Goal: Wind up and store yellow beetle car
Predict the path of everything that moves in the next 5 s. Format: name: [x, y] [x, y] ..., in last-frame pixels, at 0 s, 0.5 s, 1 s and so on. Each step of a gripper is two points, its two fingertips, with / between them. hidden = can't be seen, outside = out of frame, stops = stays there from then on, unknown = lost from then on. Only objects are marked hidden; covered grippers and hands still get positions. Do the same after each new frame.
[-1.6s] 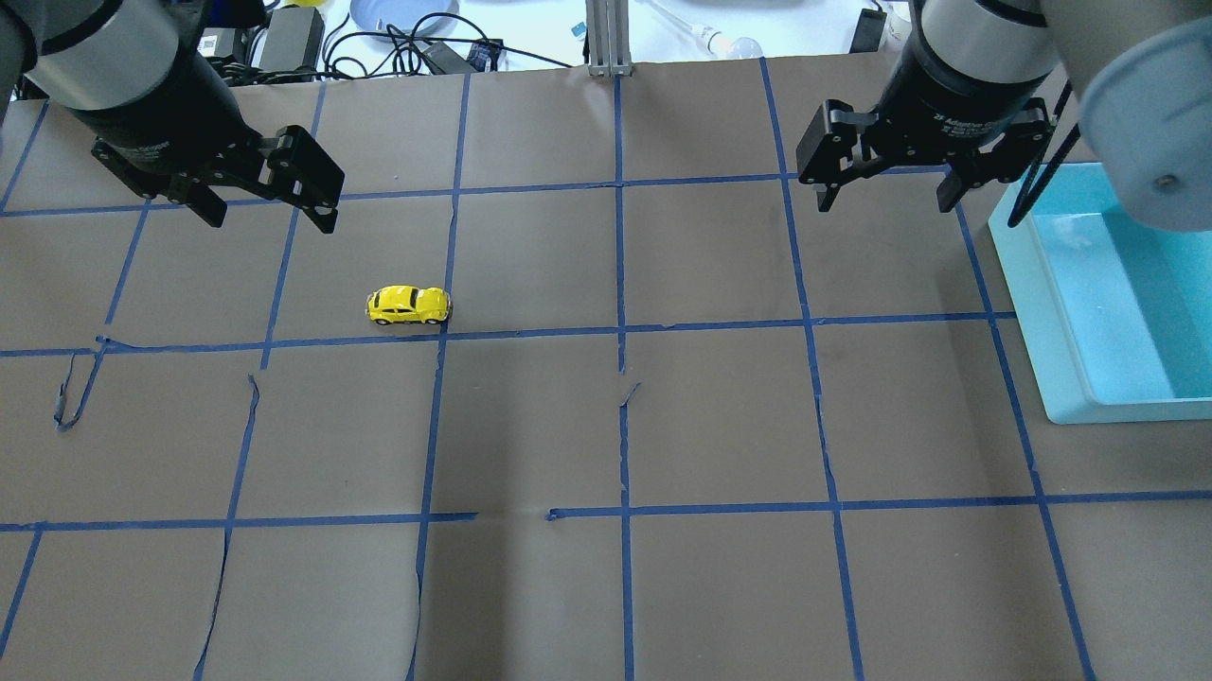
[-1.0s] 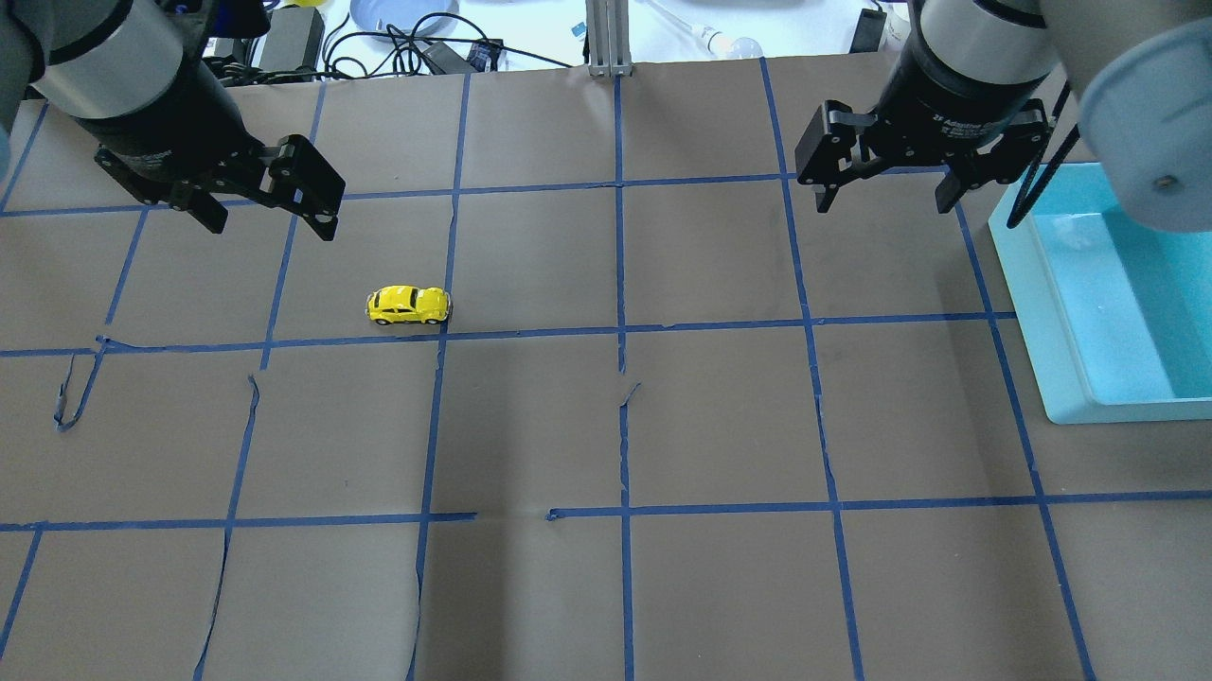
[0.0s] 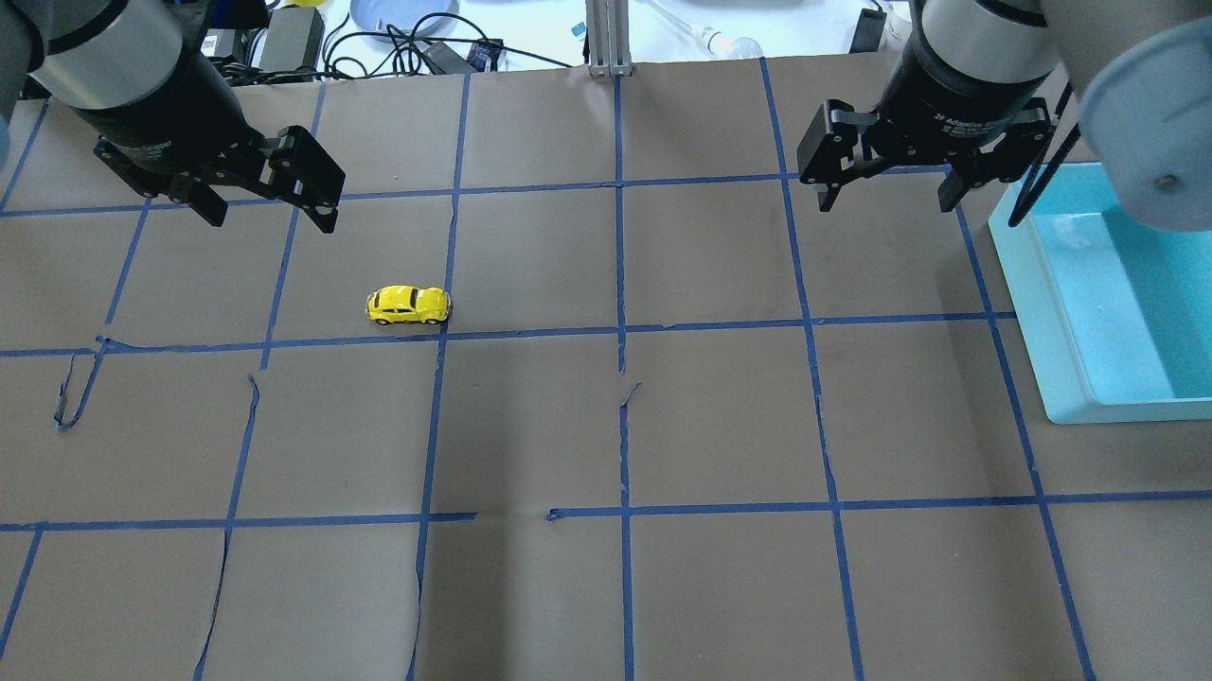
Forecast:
robot's left gripper: [230, 226]/[331, 229] [232, 226]/[332, 229] [232, 226]/[332, 230] [231, 225]/[332, 229] [230, 224]/[331, 228] [250, 222]/[341, 237] [318, 236]/[371, 280] [372, 246]/[382, 306] [390, 255]/[379, 315] [395, 264]/[388, 321] [402, 272]/[397, 325]

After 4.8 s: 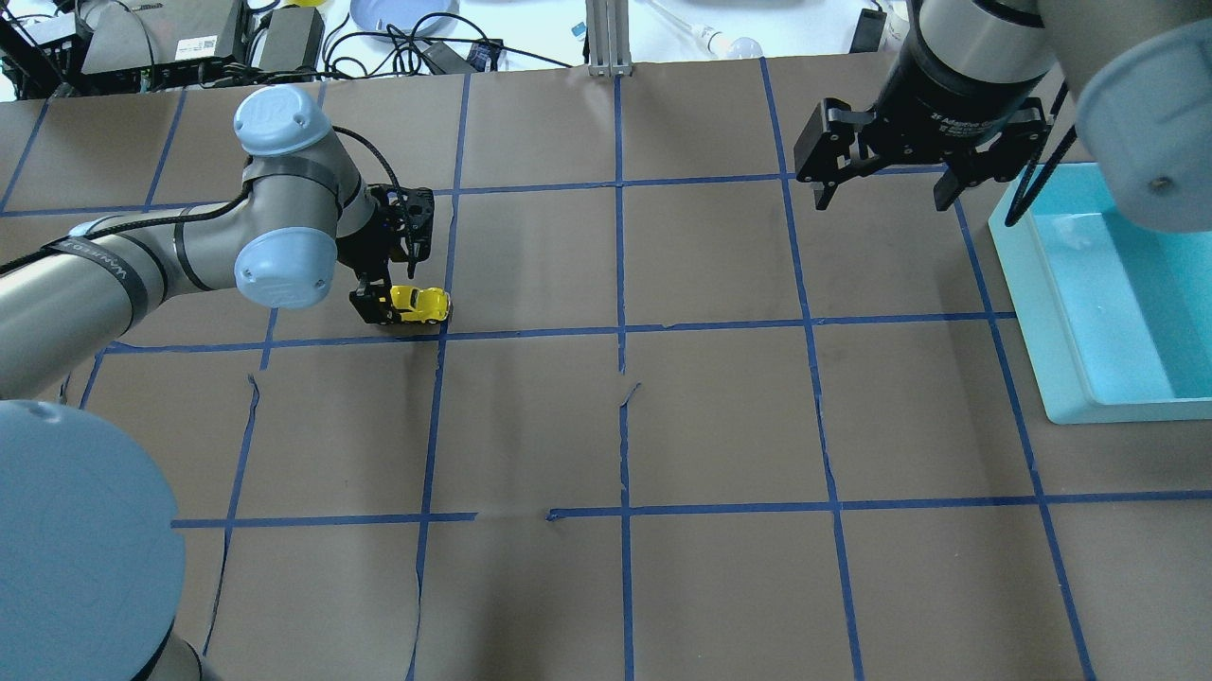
yellow beetle toy car: [409, 305] [409, 305] [409, 305] [409, 308] [401, 312] [363, 312] [349, 313] [343, 314] [447, 301] [699, 272] [942, 240]
robot's left gripper: [401, 267]/[396, 321] [403, 275]/[399, 326] [408, 286]/[406, 331] [409, 294]/[407, 335] [404, 303]/[401, 329] [374, 302]/[369, 328] [324, 308]/[319, 334] [295, 306]/[287, 345] [289, 291]/[278, 346] [308, 277]/[302, 333] [336, 251]/[345, 309]

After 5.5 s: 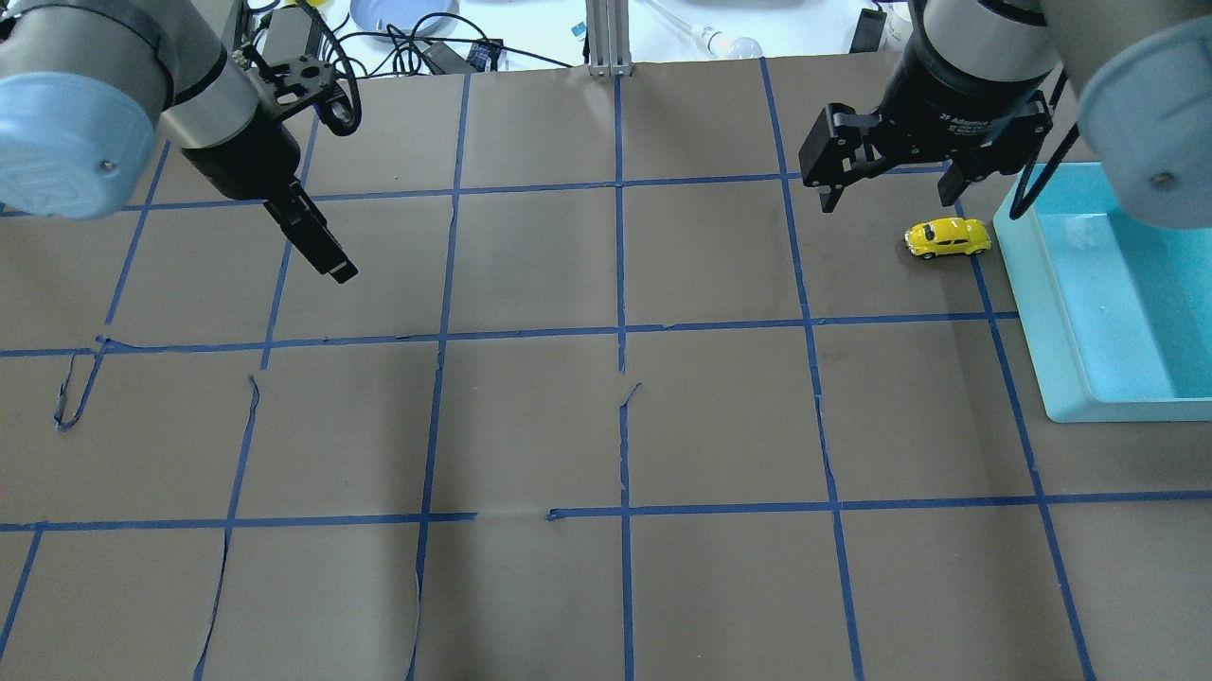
yellow beetle toy car: [947, 238] [947, 238] [947, 238] [947, 238] [947, 238] [947, 238] [947, 238] [943, 223] [1027, 219] [1123, 216] [1137, 281]
robot's left gripper: [314, 230]/[350, 279] [293, 227]/[358, 263] [286, 207]/[381, 219] [267, 205]/[364, 209] [225, 200]/[329, 201] stops
robot's right gripper: [831, 201]/[939, 195] [828, 203]/[926, 195] [817, 219]/[889, 191] [871, 234]/[902, 183] [952, 246]/[944, 189] [961, 247]/[942, 193] [956, 258]/[939, 212] [948, 235]/[939, 208] [972, 203]/[963, 173] [1120, 224]/[1111, 193] [1145, 294]/[1136, 264]

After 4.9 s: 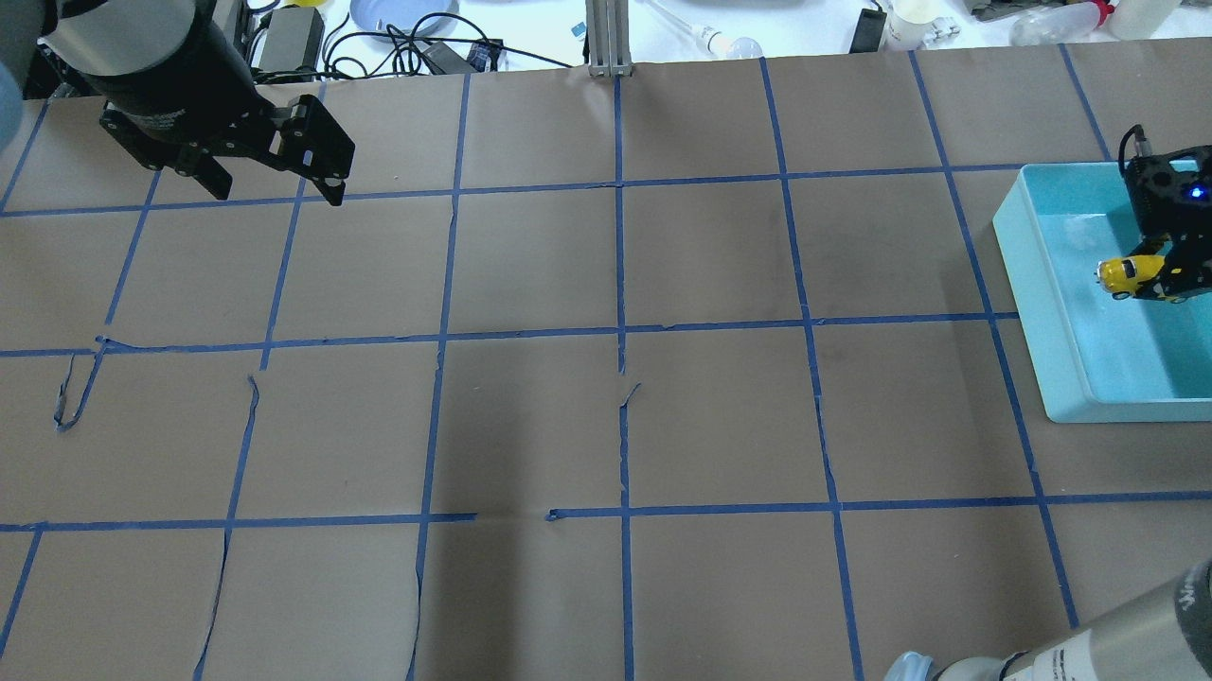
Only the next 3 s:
yellow beetle toy car: [1142, 276] [1114, 306] stops
robot's right gripper: [1151, 285]/[1142, 255] [1119, 321]/[1111, 292] [1158, 308]/[1145, 247] [1195, 232]/[1191, 169] [1017, 188]/[1069, 136] [851, 185]/[945, 155] [817, 150]/[918, 130]

